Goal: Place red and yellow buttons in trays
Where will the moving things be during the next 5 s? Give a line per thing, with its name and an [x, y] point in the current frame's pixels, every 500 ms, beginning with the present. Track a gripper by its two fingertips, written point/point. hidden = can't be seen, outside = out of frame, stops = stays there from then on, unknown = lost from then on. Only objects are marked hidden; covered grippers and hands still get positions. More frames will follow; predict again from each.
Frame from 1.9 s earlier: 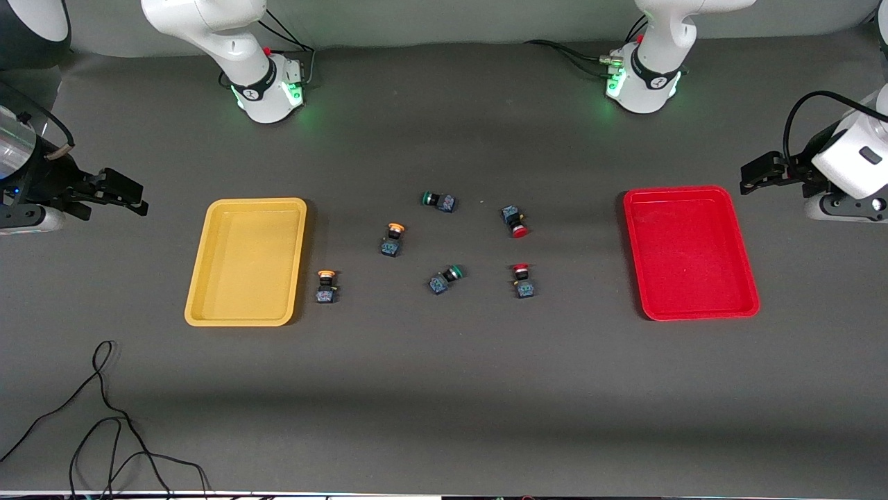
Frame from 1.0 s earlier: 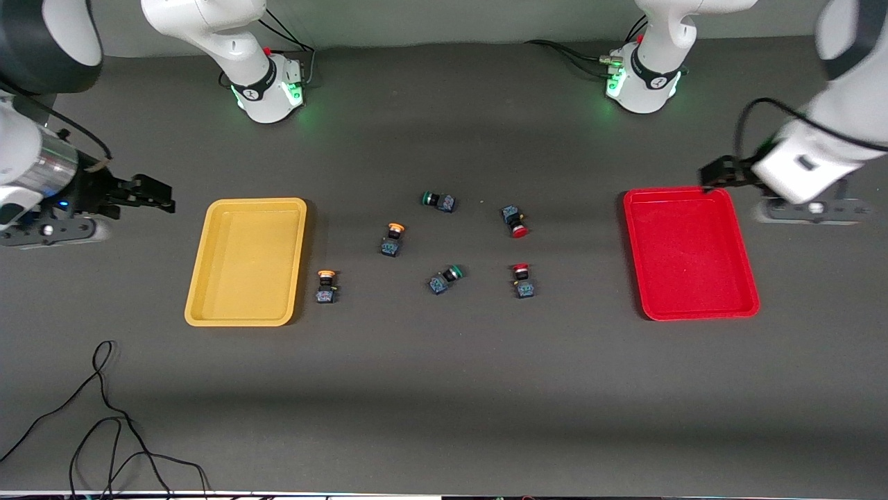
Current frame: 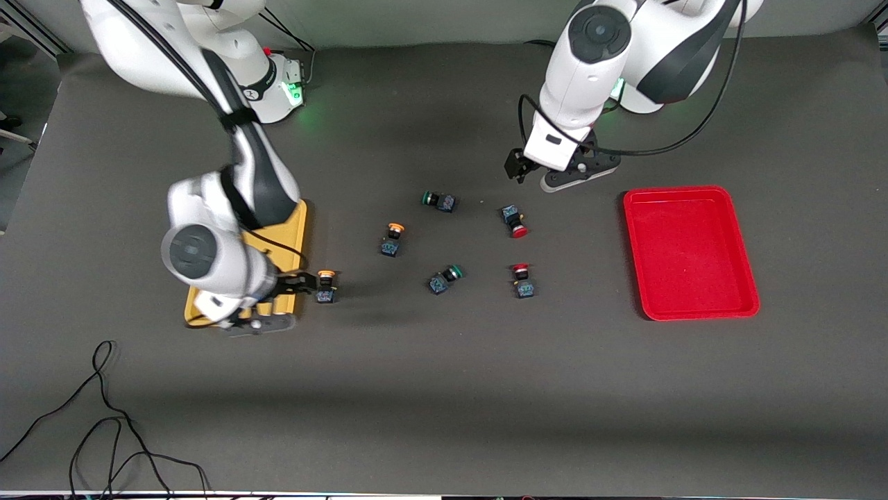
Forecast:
yellow-capped push button: [326, 286] [326, 286] [326, 286] [328, 285] [330, 289] [272, 277] [234, 259] [227, 255] [229, 255] hidden [230, 256]
red-capped push button: [515, 221] [515, 221] hidden hidden hidden [597, 200] [697, 206] [685, 233] [664, 249] stops
robot's left gripper: [520, 180]/[561, 166] [507, 213]/[541, 199] [499, 230]/[531, 219] [507, 232]/[524, 226] [518, 234]/[530, 230] [594, 204]/[609, 202] [712, 214]/[728, 212] [673, 251]/[686, 250] [660, 264]/[689, 262] [691, 246]/[735, 243] [610, 251]/[655, 245]
robot's right gripper: [268, 296]/[309, 291] [291, 298]/[327, 295] [311, 291]/[346, 290] [317, 291]/[343, 290] [322, 295]/[338, 294] [266, 281]/[284, 281] [226, 259]/[243, 260] [220, 256]/[236, 255] [217, 259]/[248, 259] [242, 272]/[279, 272] [328, 260]/[368, 264]

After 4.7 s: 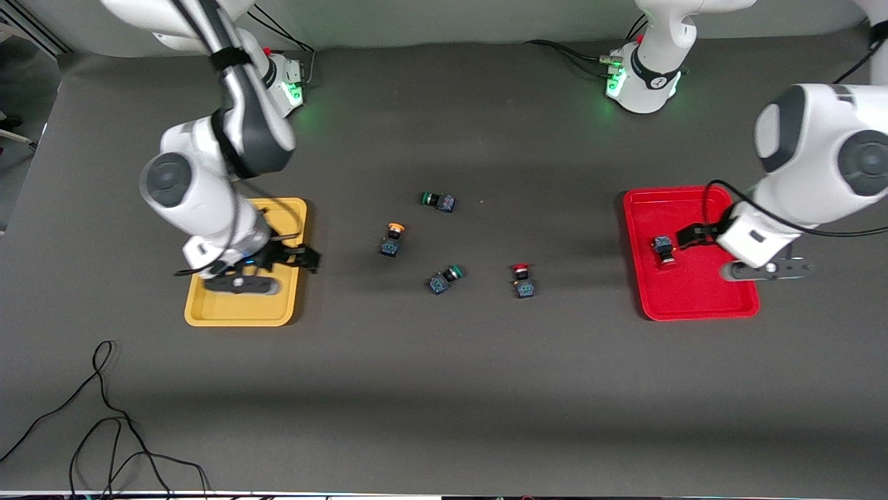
yellow-capped push button: [393, 239] [393, 239] [393, 239] [394, 239] [395, 239] [362, 239] [292, 238] [246, 249] [239, 264] [245, 269] [256, 275]
red-capped push button: [523, 281] [523, 281] hidden hidden hidden hidden [723, 254] [722, 257] [714, 262] stops
robot's left gripper: [683, 246]/[730, 243] [561, 259]/[605, 252] [507, 270]/[545, 262] [509, 276]/[542, 267] [518, 275]/[530, 271] [530, 275]/[543, 271] [649, 248]/[664, 244] [748, 251]/[763, 249] [711, 254]/[728, 252] [732, 239]/[775, 236] [785, 205]/[838, 202]
robot's right gripper: [272, 269]/[312, 270] [352, 256]/[390, 260] [367, 253]/[402, 260] [377, 240]/[410, 247] [378, 244]/[400, 249] [369, 247]/[384, 250] [284, 242]/[302, 245] [216, 252]/[234, 253] [231, 274]/[247, 274] [240, 280]/[255, 279] [250, 283]/[266, 282]

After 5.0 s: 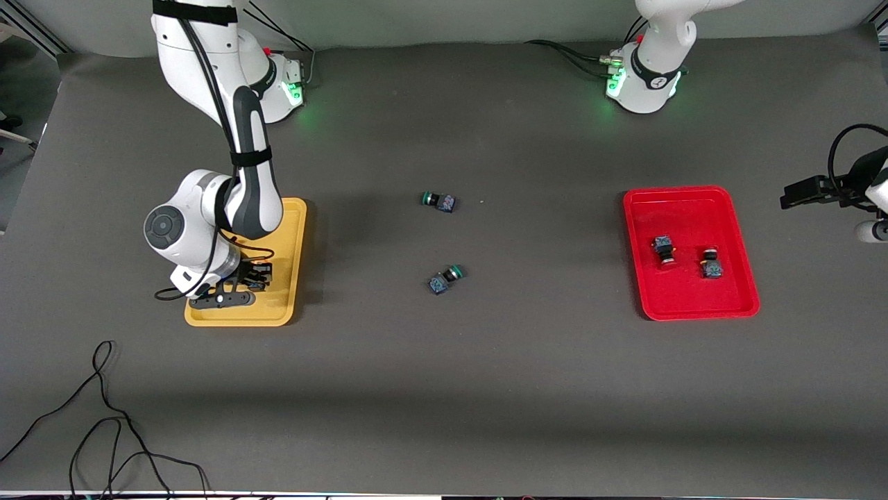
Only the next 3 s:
robot's left gripper: [784, 204]/[838, 202] [746, 195]/[803, 196] stops
robot's right gripper: [250, 283]/[266, 282] [236, 291]/[271, 289] [195, 296]/[232, 291] [173, 276]/[214, 270] [112, 221]/[159, 214] [98, 216]/[149, 210] [112, 210]/[161, 209]

